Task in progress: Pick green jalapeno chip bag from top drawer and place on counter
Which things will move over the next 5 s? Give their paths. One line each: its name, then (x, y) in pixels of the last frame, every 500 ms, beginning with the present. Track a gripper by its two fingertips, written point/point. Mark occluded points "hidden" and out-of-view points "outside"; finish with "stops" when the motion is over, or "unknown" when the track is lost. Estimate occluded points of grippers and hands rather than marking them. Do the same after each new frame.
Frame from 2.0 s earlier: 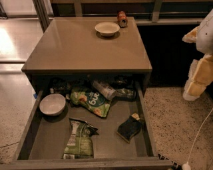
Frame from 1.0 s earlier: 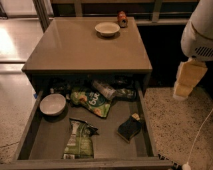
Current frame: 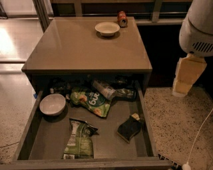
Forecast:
robot gripper: (185, 34)/(178, 95) (184, 31)/(181, 99) (180, 29)/(181, 101) (175, 29)/(177, 100) (161, 31)/(164, 97) (150, 31)/(156, 89) (138, 33)/(152, 88) (132, 35)/(155, 91) (128, 36)/(156, 91) (126, 36)/(153, 94) (125, 37)/(152, 95)

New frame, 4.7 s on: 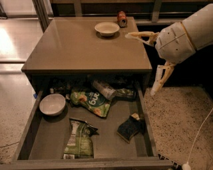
robot gripper: (126, 36)/(152, 94) (125, 37)/(151, 96) (123, 39)/(150, 97) (124, 37)/(151, 97) (123, 40)/(150, 99) (120, 44)/(147, 101) (118, 48)/(144, 104) (113, 56)/(139, 110) (110, 60)/(135, 114) (106, 66)/(132, 119) (101, 75)/(129, 124)

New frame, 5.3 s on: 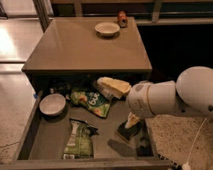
robot gripper: (98, 81)/(126, 127) (96, 82)/(127, 127) (92, 84)/(128, 125) (90, 87)/(129, 125) (88, 89)/(129, 125) (79, 98)/(123, 126) (74, 102)/(118, 127) (68, 105)/(112, 129) (62, 107)/(106, 132) (52, 111)/(98, 135) (48, 112)/(95, 136)

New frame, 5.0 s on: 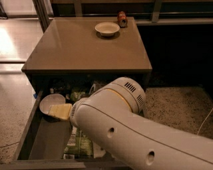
robot gripper: (48, 112)/(95, 136) (48, 114)/(93, 138) (49, 110)/(93, 136) (54, 110)/(97, 135) (68, 111)/(111, 132) (90, 102)/(128, 123) (101, 98)/(136, 118) (102, 95)/(139, 119) (109, 89)/(145, 115) (113, 85)/(148, 112) (111, 86)/(146, 113)

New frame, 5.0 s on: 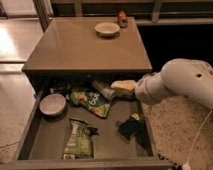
robot gripper: (111, 86)/(146, 113) (106, 89)/(142, 117) (100, 93)/(137, 119) (95, 98)/(132, 122) (89, 104)/(127, 125) (87, 106)/(126, 126) (85, 110)/(123, 129) (81, 112)/(120, 129) (78, 114)/(116, 130) (75, 113)/(112, 128) (73, 112)/(110, 127)

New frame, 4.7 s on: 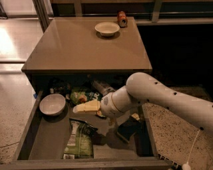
green jalapeno chip bag: (80, 139) (80, 139) (80, 139) (80, 139) (80, 139) (80, 139) (80, 139) (80, 139) (80, 139) (78, 140) (75, 140)
robot gripper: (74, 110)/(111, 125) (72, 113)/(109, 128) (71, 116)/(105, 131) (71, 120)/(101, 133) (71, 122)/(99, 134) (72, 125)/(94, 136) (71, 128)/(93, 137) (69, 129)/(92, 138) (66, 129)/(93, 139) (67, 136)/(90, 141) (70, 141)/(85, 144)

